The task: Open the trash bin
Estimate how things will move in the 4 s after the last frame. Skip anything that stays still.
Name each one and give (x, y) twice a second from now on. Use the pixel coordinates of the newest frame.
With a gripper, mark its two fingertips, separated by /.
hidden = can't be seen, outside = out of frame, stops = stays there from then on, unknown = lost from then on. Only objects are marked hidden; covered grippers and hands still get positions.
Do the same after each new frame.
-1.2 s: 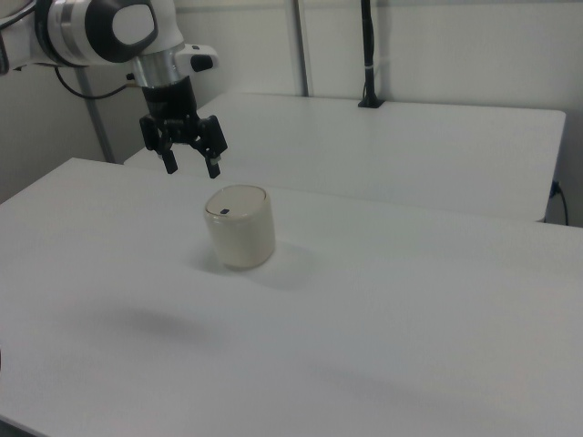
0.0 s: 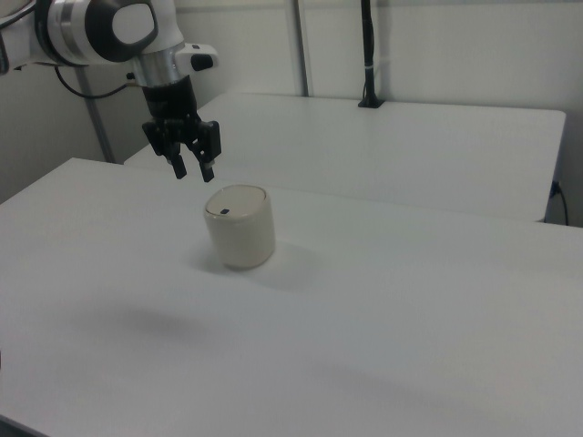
cream trash bin lid: (236, 201) (236, 201) (236, 201) (236, 202) (235, 202) (235, 202) (238, 188) (241, 174) (241, 169)
gripper: (211, 178)/(184, 176) (201, 177)/(200, 177) (219, 177)/(219, 177) (228, 195)/(228, 195) (231, 207)/(230, 207) (229, 208)/(229, 208) (229, 207)/(229, 207) (207, 186)/(207, 186) (182, 171)/(181, 171)

